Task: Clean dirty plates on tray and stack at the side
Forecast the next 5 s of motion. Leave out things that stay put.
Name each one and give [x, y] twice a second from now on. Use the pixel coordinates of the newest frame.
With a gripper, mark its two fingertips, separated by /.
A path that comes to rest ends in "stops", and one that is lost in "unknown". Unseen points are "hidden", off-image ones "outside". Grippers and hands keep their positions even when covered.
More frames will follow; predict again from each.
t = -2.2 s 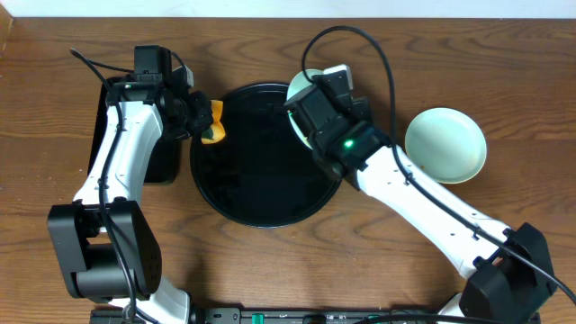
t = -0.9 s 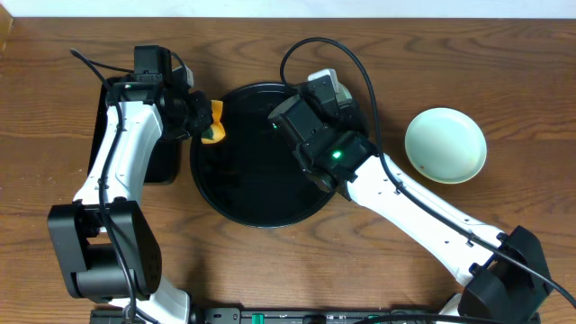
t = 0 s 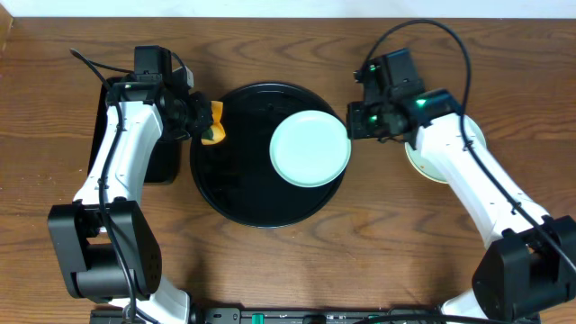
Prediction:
mint green plate: [310, 148] [303, 148] [303, 148] [300, 148] [297, 148] [293, 148] [289, 148] [284, 148] [310, 137] [381, 131] [448, 144]
round black tray: [268, 154] [268, 154] [268, 154] [268, 154] [268, 154] [265, 155] [260, 156] [255, 158] stops
robot's right gripper: [352, 123]/[352, 123] [353, 130]/[364, 130] [331, 157]/[342, 157] [335, 155]/[346, 155] [333, 153]/[341, 153] [320, 154]/[330, 155] [314, 151]/[314, 151] [315, 151]/[315, 151] [345, 139]/[345, 139] [429, 141]/[429, 141] [485, 166]/[485, 166]

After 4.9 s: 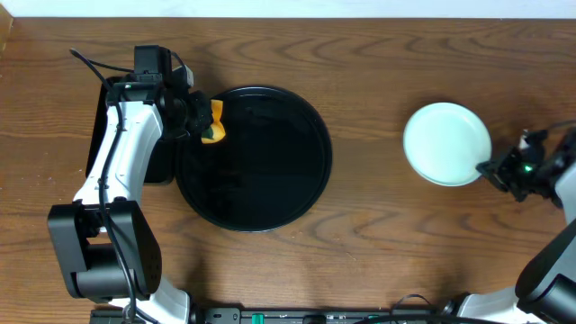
yellow and green sponge: [212, 122] [212, 122] [212, 122] [212, 122] [195, 122] [153, 121] [155, 135] [156, 140] stops
round black tray: [254, 158] [254, 158] [254, 158] [254, 158] [254, 158] [254, 158] [268, 153] [276, 150] stops
robot's left gripper: [207, 119]/[209, 119] [207, 119]/[209, 119] [207, 119]/[209, 119] [207, 119]/[209, 119] [192, 120]/[194, 120] [146, 119]/[147, 118] [122, 125]/[152, 118] [120, 125]/[153, 118] [112, 128]/[147, 117] stops
robot's right gripper: [481, 166]/[481, 166] [487, 165]/[488, 166] [447, 151]/[459, 162] [385, 115]/[408, 121] [320, 148]/[339, 150] [327, 151]/[327, 151] [338, 155]/[338, 155] [336, 141]/[360, 144] [361, 107]/[403, 107] [401, 124]/[454, 120] [438, 132]/[499, 135]

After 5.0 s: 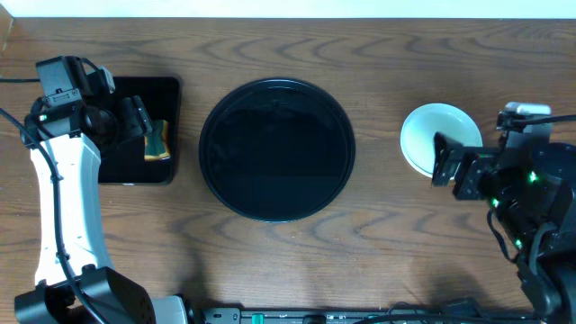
robot's left gripper: [112, 128]/[148, 118] [112, 129]/[148, 118] [112, 129]/[148, 118] [112, 129]/[148, 118] [112, 129]/[148, 118] [112, 129]/[148, 118] [116, 101]/[160, 101] [138, 137]/[181, 141] [157, 173]/[197, 176] [162, 181]/[202, 185] [162, 181]/[202, 185]
robot's right gripper: [438, 132]/[499, 135] [441, 153]/[493, 159] [424, 178]/[470, 181] [421, 183]/[469, 184] stops

